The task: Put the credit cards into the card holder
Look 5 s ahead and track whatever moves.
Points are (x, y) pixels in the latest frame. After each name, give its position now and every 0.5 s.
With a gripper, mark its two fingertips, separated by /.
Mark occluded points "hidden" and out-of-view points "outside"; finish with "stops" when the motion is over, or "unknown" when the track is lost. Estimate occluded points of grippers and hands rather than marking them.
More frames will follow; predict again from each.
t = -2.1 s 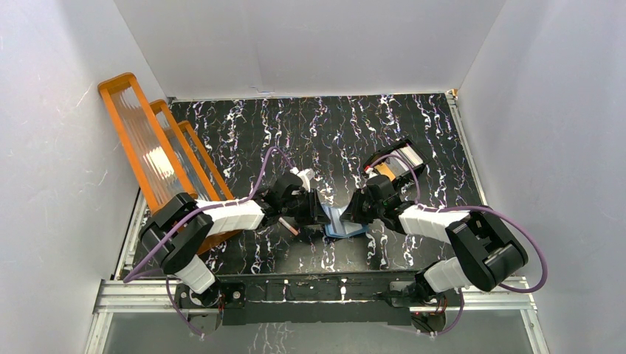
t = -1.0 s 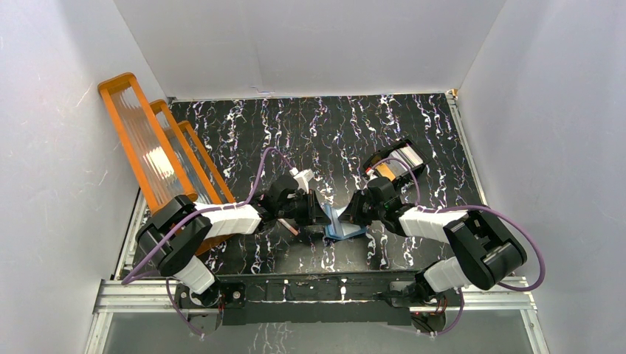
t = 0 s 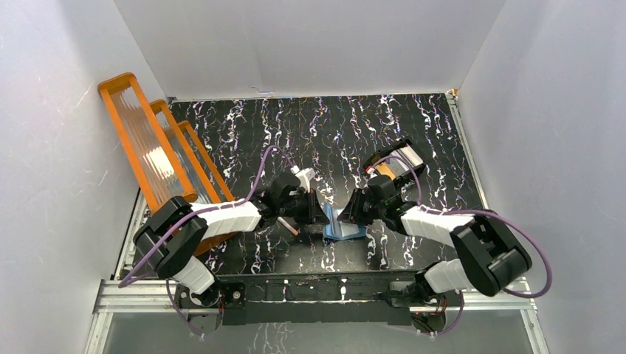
robot's right gripper: (338, 218)/(342, 219) (334, 199)/(345, 201) (328, 208)/(342, 211) (334, 211)/(347, 214) (345, 211)/(359, 212) (368, 164)/(384, 162) (393, 163)/(409, 156) (396, 160)/(410, 152) (400, 159)/(408, 155) stops

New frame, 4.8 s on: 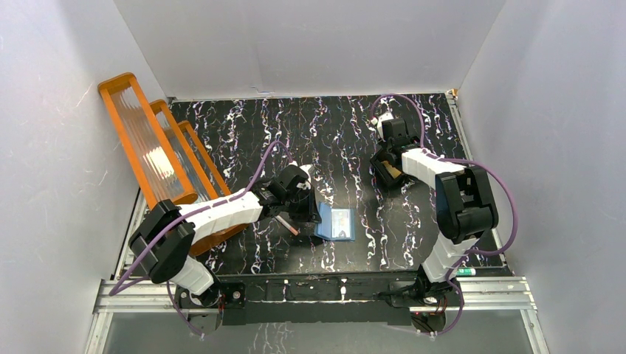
white printed credit card: hidden hidden hidden hidden hidden hidden hidden (345, 181) (343, 194) (346, 208) (349, 213)
robot's left gripper: (319, 220)/(321, 220) (319, 220)/(321, 220) (319, 219)/(321, 219) (319, 219)/(321, 219) (319, 218)/(321, 218) (318, 215)/(321, 215) (318, 219)/(321, 218) (308, 219)/(317, 218) (315, 209)/(323, 207) (315, 223)/(318, 222) (309, 218)/(313, 217)
robot's right gripper: (401, 156)/(409, 152) (400, 160)/(410, 155) (405, 156)/(408, 154) (403, 156)/(405, 155) (397, 158)/(397, 158) (382, 156)/(382, 156) (350, 174)/(350, 174) (349, 179)/(349, 179) (344, 191)/(344, 191) (353, 206)/(353, 206) (354, 207)/(354, 207)

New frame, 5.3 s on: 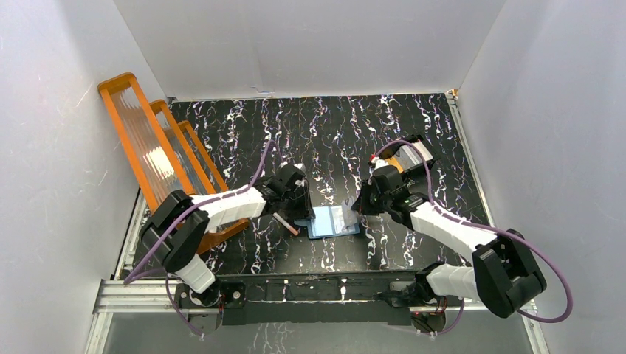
white printed credit card: (349, 214) (343, 208) (341, 207) (336, 203) (335, 203) (335, 204) (339, 205) (344, 204) stops
robot's left gripper: (309, 217)/(315, 216) (325, 202)/(332, 200) (314, 207)/(321, 203) (323, 202)/(330, 198) (326, 199)/(328, 198) (327, 199)/(327, 199) (326, 204)/(327, 204) (323, 205)/(326, 204) (326, 195)/(329, 193) (331, 191)/(333, 189) (334, 188)/(334, 188)
robot's right gripper: (353, 207)/(353, 207) (349, 203)/(349, 203) (347, 202)/(347, 202) (342, 198)/(342, 198) (340, 199)/(340, 199) (343, 199)/(343, 199) (349, 199)/(349, 199) (352, 200)/(352, 200) (352, 194)/(352, 194) stops

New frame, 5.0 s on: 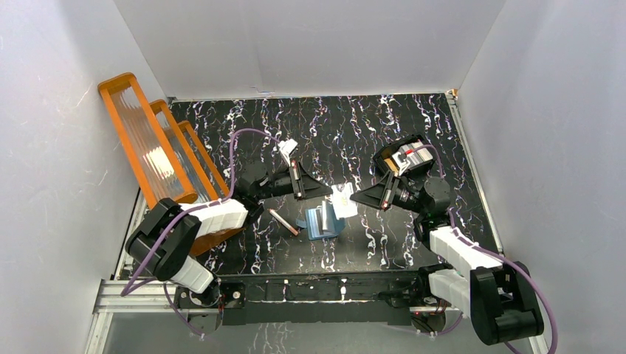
blue card holder: (325, 222) (324, 222) (325, 222) (326, 223) (333, 223) (333, 223) (336, 222) (339, 222) (341, 222) (345, 220) (352, 221)
white printed credit card: (343, 200) (345, 199) (333, 198) (333, 211) (340, 218) (340, 217) (341, 215) (343, 204) (351, 203) (353, 208) (357, 214)
credit card with black stripe: (326, 216) (324, 199) (306, 202) (304, 220) (306, 227) (312, 223) (321, 219) (330, 221) (340, 215) (342, 214) (346, 215)
robot's left gripper: (332, 189)/(332, 189) (313, 193)/(313, 192) (296, 193)/(297, 192) (294, 214)/(296, 214) (295, 216)/(297, 216) (306, 212)/(307, 211) (316, 205)/(317, 204) (325, 209)/(326, 208) (334, 201)/(335, 201) (336, 204)/(337, 204) (339, 203)/(340, 202)
robot's right gripper: (351, 194)/(351, 194) (352, 193)/(352, 193) (335, 194)/(335, 194) (330, 209)/(330, 209) (346, 211)/(346, 211) (346, 211)/(346, 211) (344, 203)/(344, 203) (347, 197)/(347, 197) (355, 197)/(355, 197) (355, 201)/(355, 201) (370, 199)/(370, 199)

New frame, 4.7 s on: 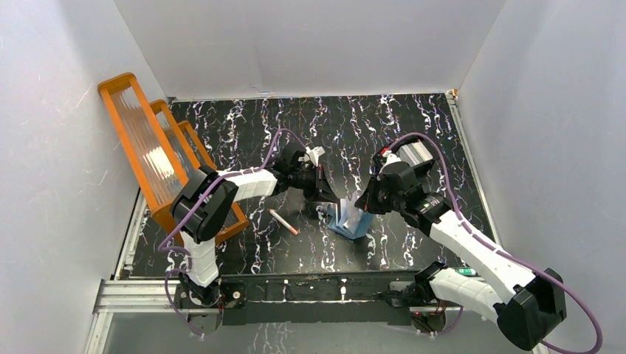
white printed credit card: (354, 211) (359, 217) (361, 218) (360, 215) (362, 204) (364, 195) (364, 195) (367, 203) (372, 215) (376, 219) (379, 217)
credit card with black stripe: (343, 213) (348, 217) (350, 218) (345, 221) (341, 220) (345, 219) (351, 219) (355, 220) (353, 223) (347, 226) (344, 228)
robot's left gripper: (338, 201)/(339, 201) (341, 204)/(342, 203) (345, 206)/(346, 205) (338, 209)/(339, 208) (336, 208)/(337, 208) (340, 208)/(341, 208) (346, 205)/(348, 205) (353, 206)/(354, 206) (348, 210)/(350, 210) (341, 214)/(343, 214) (336, 216)/(338, 216)
robot's right gripper: (356, 203)/(356, 203) (383, 197)/(383, 197) (379, 214)/(379, 214) (352, 213)/(352, 213) (370, 192)/(370, 192) (367, 191)/(367, 191) (367, 190)/(367, 190) (371, 199)/(371, 199) (377, 210)/(377, 210) (378, 209)/(378, 209) (384, 209)/(384, 209)

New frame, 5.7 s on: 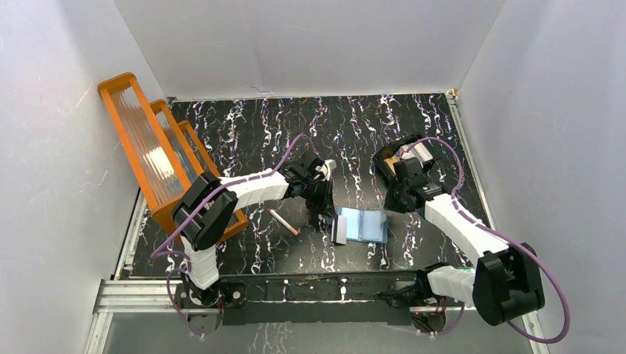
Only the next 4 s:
white printed credit card: (383, 214) (384, 206) (382, 201) (369, 219) (367, 218) (365, 216) (366, 221) (364, 224) (361, 224)
credit card with black stripe: (339, 230) (350, 224) (359, 225) (353, 229) (339, 228) (330, 228) stops
robot's left gripper: (335, 216)/(336, 216) (345, 211)/(347, 211) (356, 212)/(358, 211) (348, 216)/(350, 216) (332, 210)/(333, 210) (328, 214)/(329, 214) (328, 214)/(329, 214) stops
robot's right gripper: (387, 207)/(387, 207) (387, 199)/(387, 199) (385, 197)/(385, 197) (373, 214)/(373, 214) (372, 213)/(372, 213) (370, 211)/(370, 211) (370, 217)/(370, 217) (368, 222)/(368, 222) (365, 220)/(365, 220)

